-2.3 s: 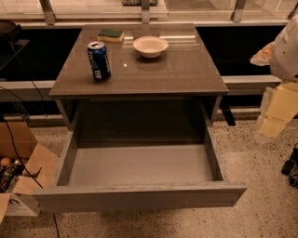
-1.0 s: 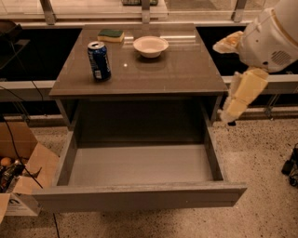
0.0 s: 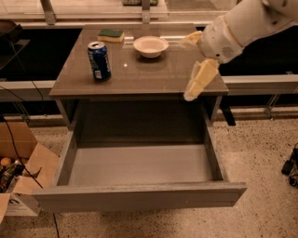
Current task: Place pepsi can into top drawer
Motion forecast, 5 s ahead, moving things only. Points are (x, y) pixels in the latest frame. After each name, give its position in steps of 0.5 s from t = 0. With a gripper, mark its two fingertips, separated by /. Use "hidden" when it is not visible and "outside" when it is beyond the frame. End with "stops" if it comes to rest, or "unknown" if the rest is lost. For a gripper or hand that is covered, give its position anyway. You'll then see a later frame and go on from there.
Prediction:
robot gripper: (188, 99)/(179, 43) (177, 95)/(168, 44) (176, 96)/(167, 46) (169, 96)/(162, 48) (158, 93)/(155, 46) (143, 92)/(141, 48) (130, 94)/(128, 53) (119, 93)/(114, 51) (110, 91)/(105, 47) (103, 86)/(98, 44) (95, 78)/(94, 44)

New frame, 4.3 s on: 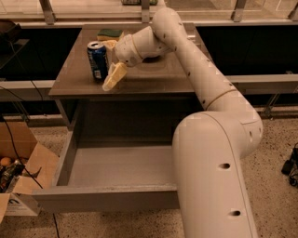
blue pepsi can: (99, 61) (97, 62) (98, 60) (104, 61) (116, 71) (127, 80) (137, 98) (147, 116) (158, 125) (163, 134) (166, 144)
robot gripper: (106, 88)/(100, 45) (97, 81)/(95, 44) (96, 72)/(97, 44) (102, 69)/(104, 47) (115, 80)/(115, 56) (127, 90)/(126, 66) (137, 108)/(137, 83) (147, 126)/(147, 100) (158, 136)/(158, 111) (164, 144)/(162, 120) (166, 153)/(163, 129)

